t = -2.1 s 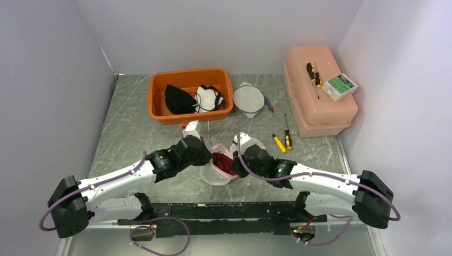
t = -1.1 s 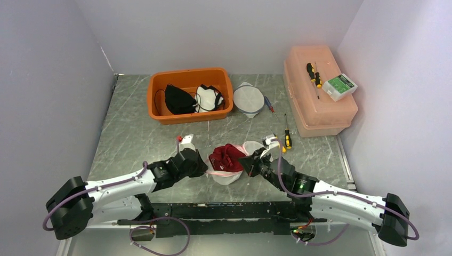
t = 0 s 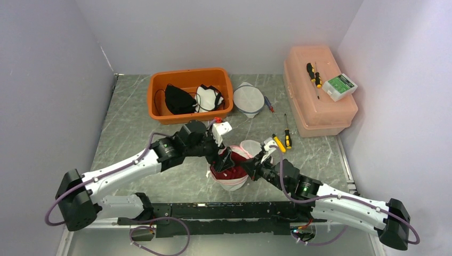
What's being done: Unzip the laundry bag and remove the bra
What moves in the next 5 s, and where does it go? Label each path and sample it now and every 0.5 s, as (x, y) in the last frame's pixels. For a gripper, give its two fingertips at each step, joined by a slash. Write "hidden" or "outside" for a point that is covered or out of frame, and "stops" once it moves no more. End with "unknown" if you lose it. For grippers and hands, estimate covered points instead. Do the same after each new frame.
white mesh laundry bag with pink trim: (234, 165) (236, 166) (241, 167) (243, 170) stops
dark red bra: (229, 167) (230, 169) (232, 171) (231, 157) (216, 133) (199, 110) (184, 91) (182, 92) (181, 92) (184, 86) (186, 83)
robot's left gripper: (225, 147)/(234, 163) (230, 160)/(235, 171) (233, 165)/(234, 166) (230, 151)/(230, 152) (205, 96)/(205, 96) (176, 85)/(176, 85) (179, 93)/(180, 93) (171, 100)/(179, 94) (163, 77)/(170, 72) (175, 96)/(175, 96) (169, 84)/(176, 79)
robot's right gripper: (240, 162)/(240, 161) (241, 163)/(241, 162) (236, 168)/(251, 158) (248, 154)/(263, 146) (250, 153)/(266, 148) (243, 162)/(259, 157) stops

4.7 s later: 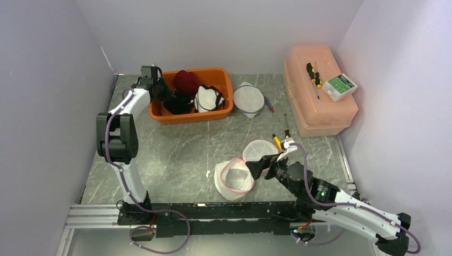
white mesh laundry bag with pink trim: (244, 170) (244, 170) (244, 170) (244, 170) (244, 170) (244, 169) (242, 169) (242, 156) (240, 151) (237, 152) (236, 156)
robot's left gripper: (175, 96)/(175, 96) (170, 89)/(184, 80) (210, 138)/(228, 138) (216, 170)/(232, 173) (215, 182)/(225, 183) (216, 182)/(218, 183) (214, 181)/(214, 182) (211, 175)/(211, 175) (214, 140)/(214, 140) (204, 162)/(204, 162) (210, 162)/(210, 162)
robot's right gripper: (247, 162)/(263, 156) (247, 162)/(264, 156) (252, 160)/(271, 160) (253, 161)/(271, 165) (256, 165)/(273, 172) (257, 158)/(270, 167) (260, 155)/(267, 161) (265, 141)/(265, 141) (261, 132)/(261, 132) (266, 142)/(266, 142) (263, 148)/(264, 148)

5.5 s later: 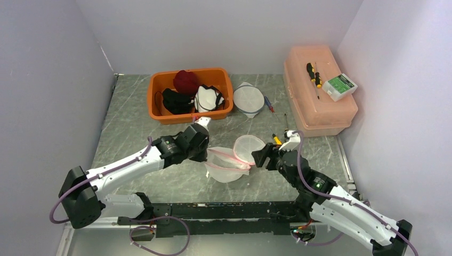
white mesh laundry bag with pink trim: (234, 159) (230, 160) (225, 161) (224, 156) (227, 146) (231, 143) (230, 148) (228, 150) (230, 152) stops
robot's left gripper: (206, 155)/(206, 155) (194, 160)/(194, 160) (190, 159)/(190, 159) (190, 158)/(190, 158) (203, 134)/(203, 134) (204, 144)/(204, 144) (195, 148)/(211, 144) (208, 139)/(221, 126) (225, 127)/(236, 109) (223, 137)/(234, 120) (220, 140)/(231, 123)
robot's right gripper: (253, 152)/(267, 152) (256, 156)/(270, 161) (250, 150)/(260, 158) (252, 152)/(252, 152) (255, 120)/(255, 120) (258, 129)/(259, 129) (258, 133)/(259, 133) (255, 135)/(255, 135) stops

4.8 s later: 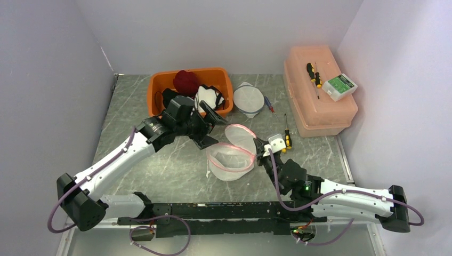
robot's left gripper: (218, 140)/(229, 123) (224, 137)/(236, 120) (228, 131)/(232, 126) (230, 128)/(230, 128) (227, 137)/(227, 137) (217, 144)/(217, 144) (221, 145)/(221, 145) (225, 147)/(225, 147) (221, 153)/(222, 152) (213, 151)/(221, 147) (201, 143)/(208, 142)
robot's right gripper: (255, 137)/(255, 137) (250, 139)/(250, 139) (249, 140)/(249, 140) (234, 152)/(254, 138) (243, 142)/(260, 138) (242, 152)/(251, 152) (239, 152)/(248, 153) (248, 148)/(257, 148) (248, 150)/(258, 150) (248, 151)/(258, 151) (247, 156)/(256, 155)

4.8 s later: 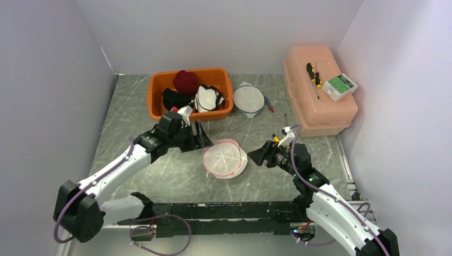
robot's left gripper: (199, 147)/(212, 144) (213, 164)/(215, 164) (221, 169)/(221, 169) (222, 171)/(222, 171) (218, 167)/(221, 167) (201, 146)/(215, 146) (211, 141)/(224, 141) (215, 148)/(224, 147) (215, 151)/(217, 151) (211, 159)/(213, 159) (203, 162)/(204, 161)
robot's right gripper: (248, 153)/(259, 153) (244, 158)/(251, 157) (239, 156)/(246, 155) (235, 154)/(242, 153) (238, 161)/(244, 161) (242, 165)/(249, 164) (242, 166)/(250, 165) (245, 165)/(253, 165) (246, 165)/(256, 165) (240, 163)/(249, 162) (233, 156)/(245, 154)

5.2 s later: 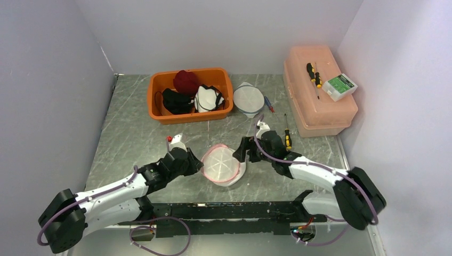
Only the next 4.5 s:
robot's left gripper: (200, 164)/(202, 163) (194, 158)/(204, 157) (223, 167)/(224, 167) (226, 167)/(227, 168) (225, 170)/(226, 170) (219, 162)/(225, 163) (195, 159)/(207, 157) (194, 166)/(205, 161) (204, 167)/(207, 166) (208, 163)/(208, 163)
robot's right gripper: (233, 154)/(247, 152) (229, 155)/(234, 153) (229, 165)/(232, 164) (234, 168)/(238, 168) (235, 167)/(239, 167) (236, 159)/(246, 157) (237, 164)/(245, 163) (234, 165)/(241, 165) (236, 169)/(244, 170) (236, 167)/(246, 168)

